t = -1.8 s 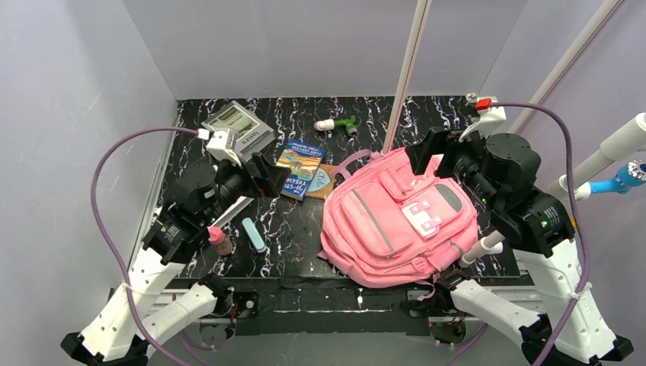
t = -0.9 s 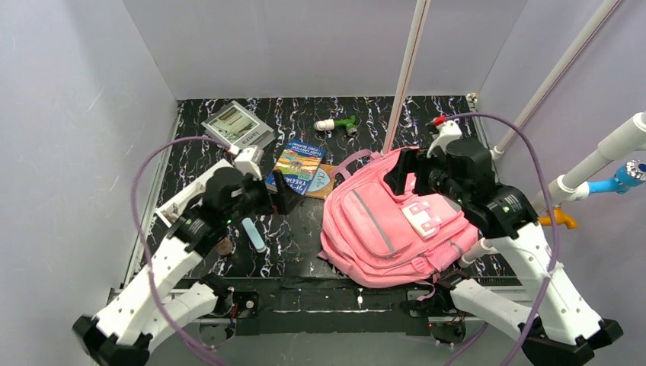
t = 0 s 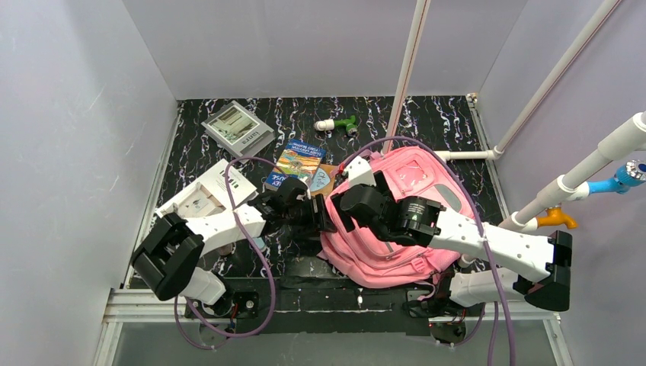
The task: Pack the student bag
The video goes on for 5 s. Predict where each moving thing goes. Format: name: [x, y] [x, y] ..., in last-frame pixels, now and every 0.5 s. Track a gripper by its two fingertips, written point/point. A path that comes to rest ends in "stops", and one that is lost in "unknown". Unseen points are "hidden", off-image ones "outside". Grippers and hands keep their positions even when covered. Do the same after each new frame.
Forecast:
pink backpack: [399, 218] [395, 217] [393, 215] [392, 213] [391, 212] [388, 212] [387, 213] [385, 216] stops
robot's left gripper: [320, 233]/[335, 229] [326, 223]/[328, 223] [328, 212]/[329, 211] [328, 204]/[329, 204] [327, 200]/[328, 199] [325, 199]/[326, 198] [324, 198]/[325, 197] [321, 206]/[321, 205] stops
robot's right gripper: [346, 211]/[373, 197] [358, 234]/[383, 222] [367, 243]/[392, 233] [377, 235]/[399, 231] [374, 242]/[392, 239] [371, 247]/[385, 244] [372, 249]/[372, 248] [354, 254]/[354, 254] [335, 234]/[335, 234] [323, 205]/[323, 205] [321, 183]/[321, 183]

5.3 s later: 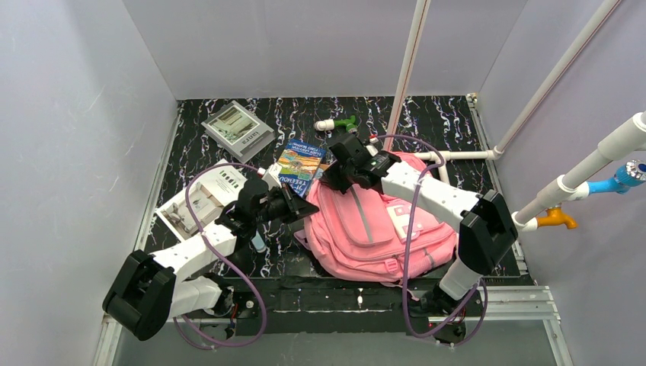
robot's right gripper: [323, 179]/[323, 179] [333, 163]/[333, 163] [341, 146]/[342, 150] [322, 187]/[333, 187] [343, 224]/[360, 212] [342, 235]/[358, 219] [345, 235]/[360, 221] [352, 223]/[365, 214] [345, 228]/[361, 217] [351, 224]/[361, 218] [361, 215]/[362, 215]

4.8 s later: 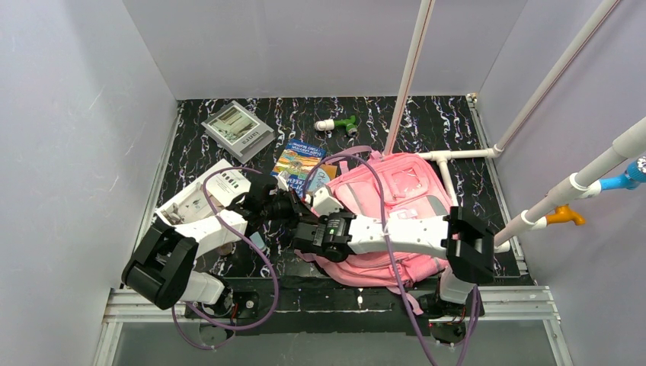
light blue stapler: [254, 235] [254, 235] [254, 235] [254, 235] [254, 235] [257, 230] [265, 220] [299, 206] [330, 205] [344, 206] hidden
robot's left gripper: [318, 221]/[319, 220] [316, 219]/[325, 212] [277, 210]/[301, 200] [239, 240]/[263, 225] [243, 242]/[262, 229] [248, 240]/[259, 233] [258, 222]/[266, 218] [312, 202]/[316, 201] [335, 211]/[338, 207] [346, 207]/[350, 201] [358, 199]/[362, 194]
robot's right gripper: [359, 217]/[360, 216] [369, 207]/[370, 207] [367, 207]/[368, 207] stops

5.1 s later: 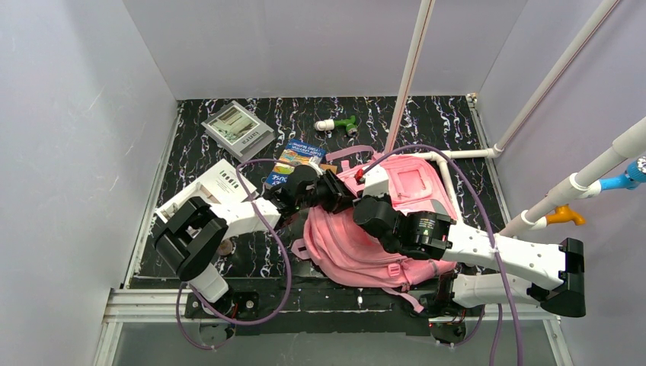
robot's left gripper: [357, 200]/[361, 194] [358, 203]/[368, 192] [349, 207]/[360, 198] [360, 207]/[364, 205] [344, 211]/[357, 207] [285, 205]/[313, 208] [209, 213]/[246, 212] [195, 236]/[229, 226] [204, 247]/[234, 234] [209, 241]/[225, 233] [218, 233]/[232, 226]

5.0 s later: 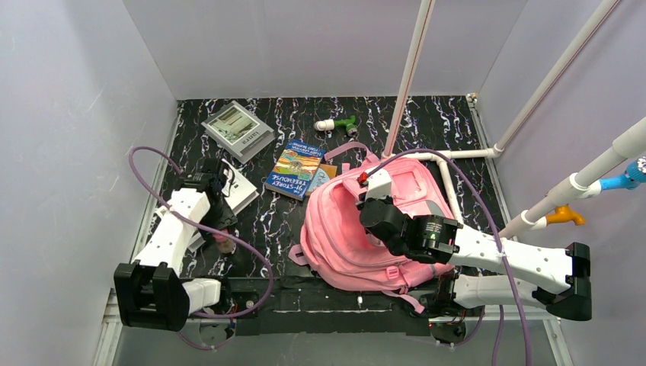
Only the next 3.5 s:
pink-capped pencil tube: [223, 240] [269, 201] [331, 214] [345, 218] [347, 219] [349, 217] [353, 215] [357, 214]
robot's left gripper: [213, 240]/[226, 233] [259, 202]/[269, 195] [322, 213]/[330, 208] [340, 216]/[349, 213] [338, 217]/[354, 212] [323, 210]/[338, 208] [332, 219]/[335, 219] [346, 208]/[350, 208]

